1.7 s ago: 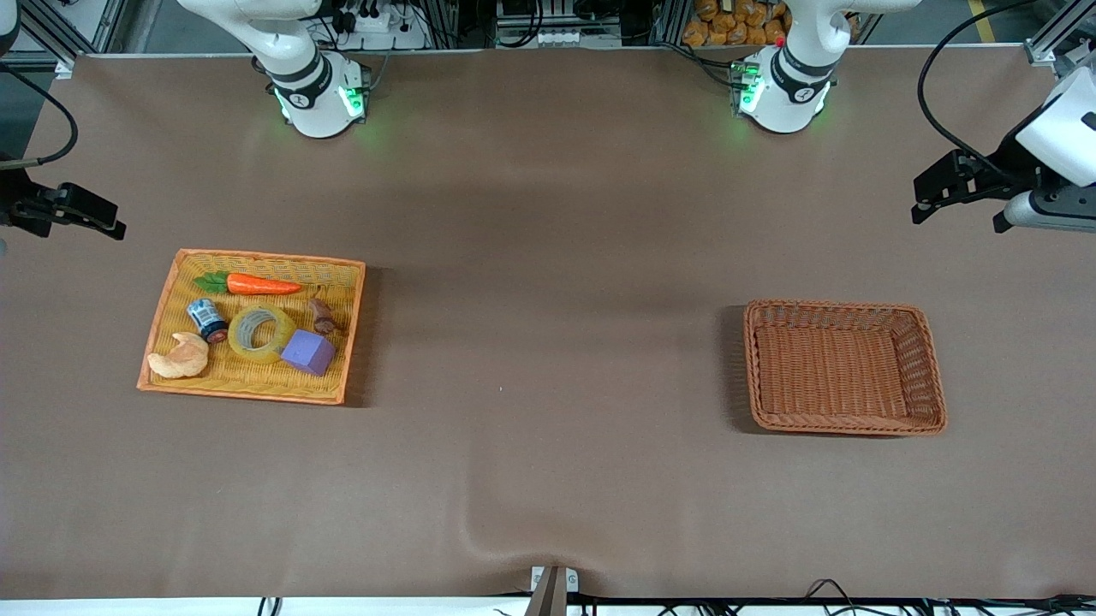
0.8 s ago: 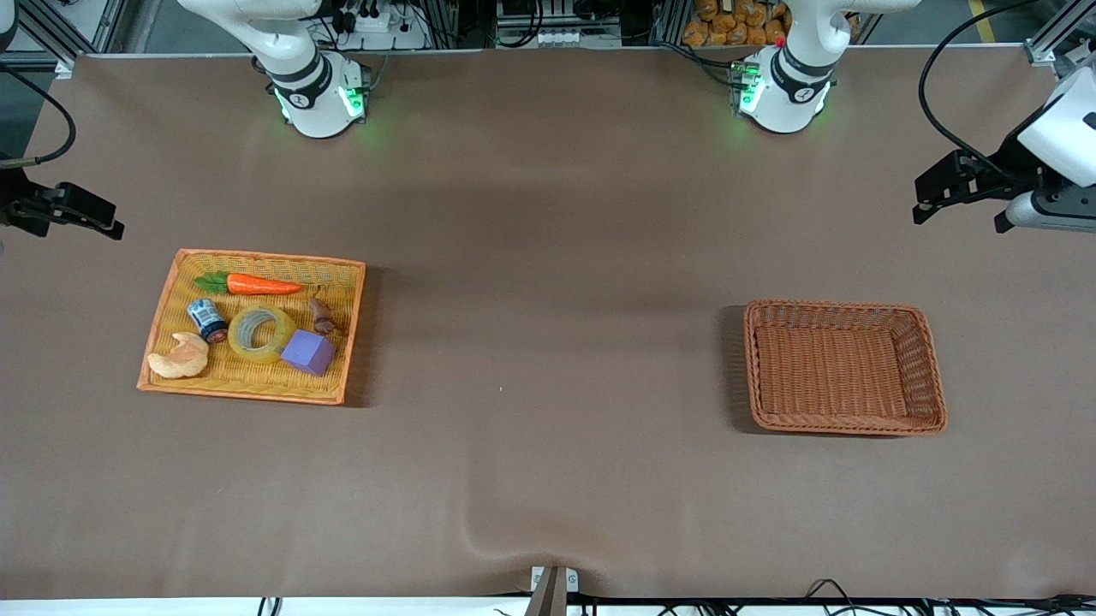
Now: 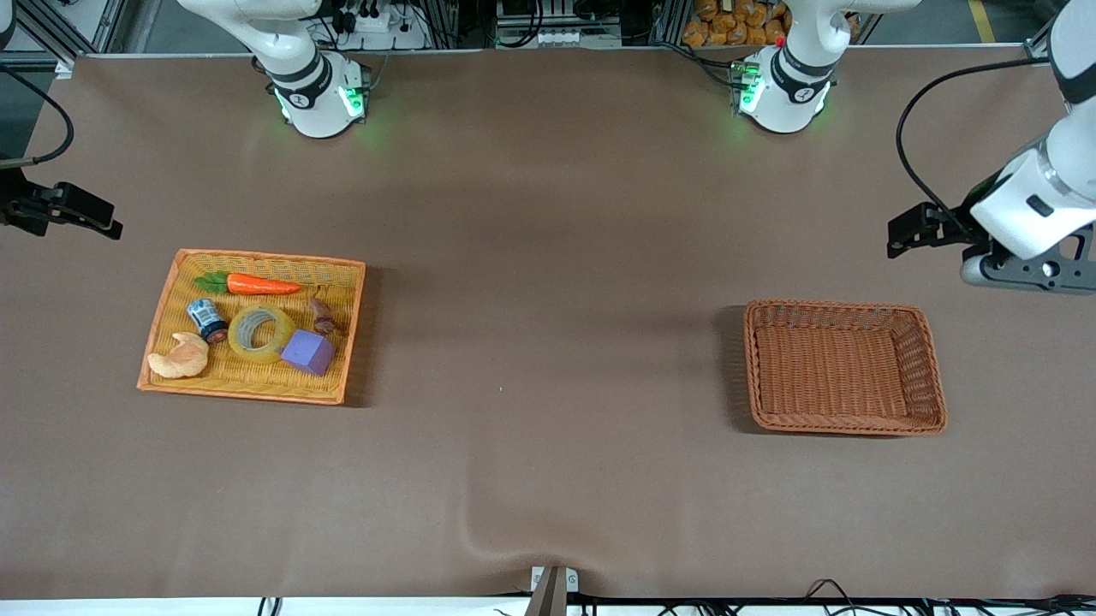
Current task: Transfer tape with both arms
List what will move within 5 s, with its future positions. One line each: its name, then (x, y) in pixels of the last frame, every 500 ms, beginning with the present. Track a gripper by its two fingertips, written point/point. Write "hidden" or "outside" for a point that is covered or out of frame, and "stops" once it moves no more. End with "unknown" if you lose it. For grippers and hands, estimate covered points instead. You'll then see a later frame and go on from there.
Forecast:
yellow tape roll: (260, 334) (260, 334) (260, 334) (260, 334) (260, 334) (260, 334) (260, 334) (260, 334) (253, 336) (235, 344) (324, 341)
robot's left gripper: (891, 254)/(960, 261) (883, 282)/(949, 287) (903, 285)/(975, 296) (936, 282)/(1010, 304) (904, 301)/(976, 307) (858, 339)/(914, 327) (881, 411)/(905, 375) (876, 454)/(885, 410) (824, 429)/(852, 392) (822, 355)/(870, 332) (839, 314)/(897, 303)
robot's right gripper: (48, 230)/(117, 233) (48, 230)/(117, 233) (49, 230)/(117, 233) (62, 235)/(130, 237) (166, 300)/(223, 295) (210, 328)/(258, 311) (241, 320)/(283, 300) (254, 323)/(289, 306) (273, 326)/(293, 316) (253, 321)/(263, 316) (330, 315)/(341, 308)

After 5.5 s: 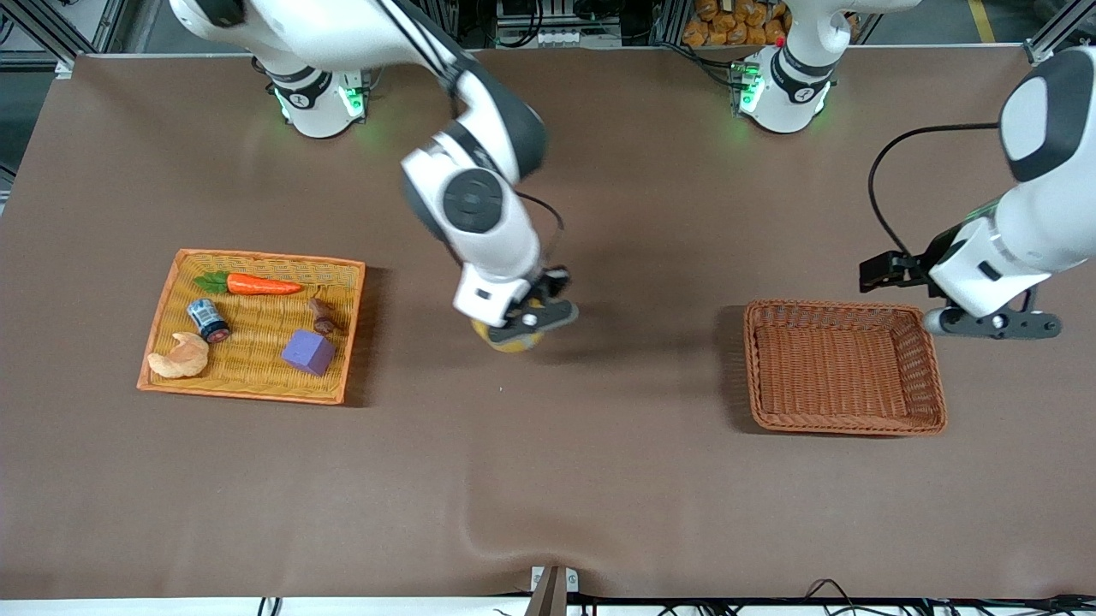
yellow tape roll: (510, 325) (569, 327) (573, 323) (576, 319) (579, 317) (579, 317) (579, 317) (579, 317) (579, 317) (591, 322) (629, 338)
robot's left gripper: (863, 288)/(926, 291) (841, 318)/(901, 321) (834, 333)/(892, 336) (805, 352)/(859, 353) (695, 349)/(746, 346) (610, 325)/(657, 319) (574, 319)/(620, 313) (575, 314)/(619, 309) (579, 313)/(623, 308) (594, 317)/(616, 313) (606, 323)/(616, 321)
robot's right gripper: (532, 308)/(544, 304) (591, 317)/(602, 315) (598, 317)/(610, 315) (576, 323)/(614, 320) (418, 357)/(476, 351) (247, 325)/(311, 326) (143, 291)/(208, 293) (62, 239)/(129, 243) (47, 207)/(115, 212) (54, 215)/(123, 216) (53, 216)/(123, 216)

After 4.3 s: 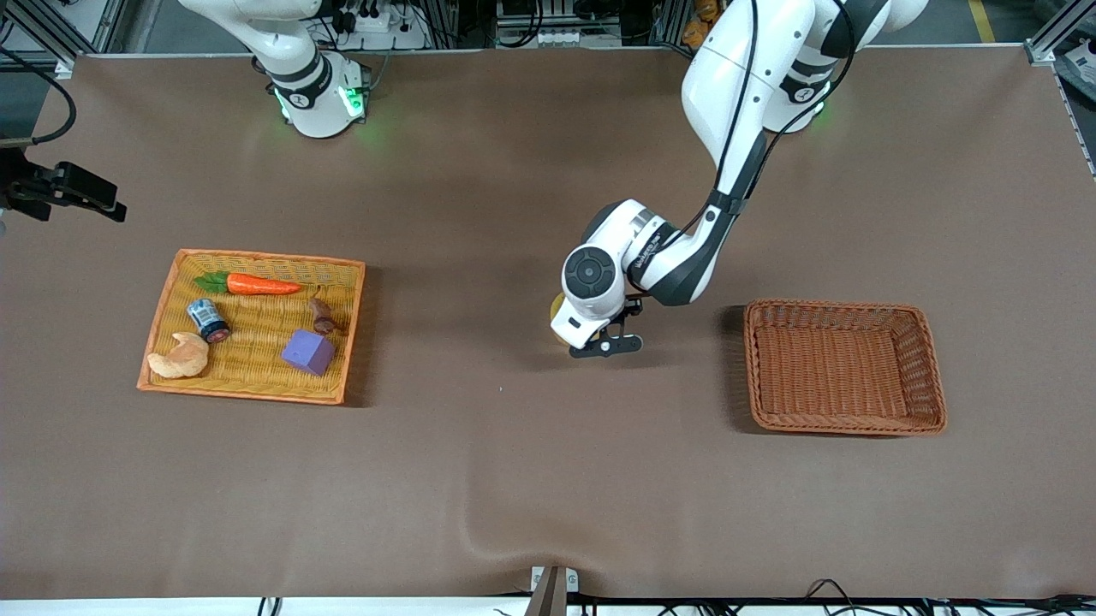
yellow tape roll: (579, 317) (617, 333) (656, 350) (697, 361) (749, 355) (800, 348) (824, 347) stops
robot's left gripper: (588, 316)/(621, 312) (600, 318)/(611, 316) (631, 332)/(642, 328) (723, 355)/(734, 349) (792, 350)/(803, 344) (835, 339)/(847, 335) (858, 342)/(869, 338) (853, 347)/(864, 343) (843, 352)/(868, 343) (852, 370)/(899, 353) (880, 339)/(937, 328)

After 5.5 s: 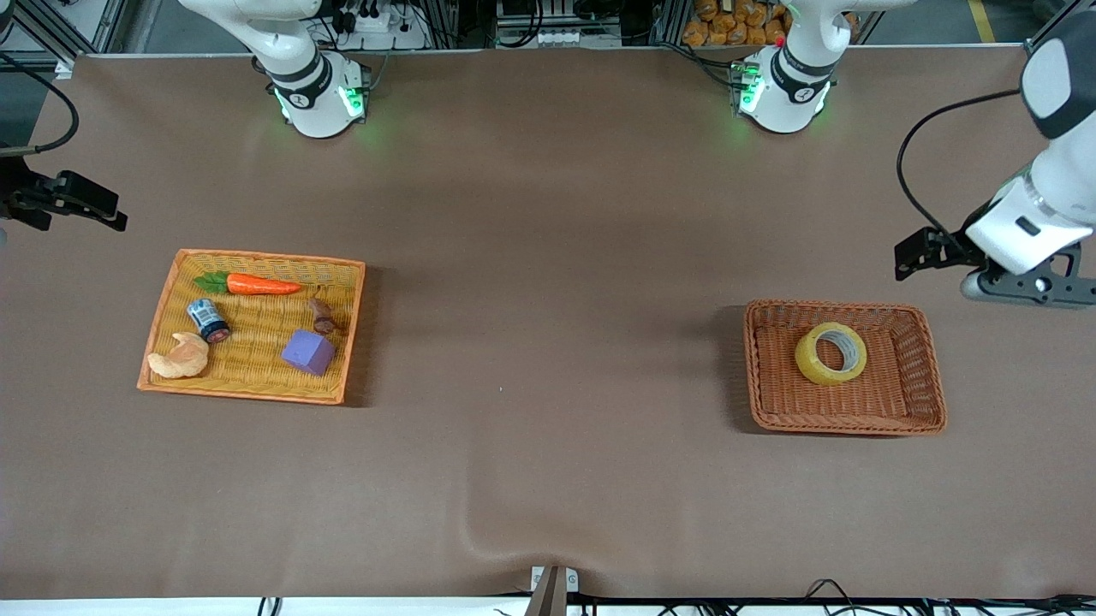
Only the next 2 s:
robot's left gripper: (900, 277)/(966, 283) (885, 237)/(957, 242) (910, 201)/(982, 203) stops

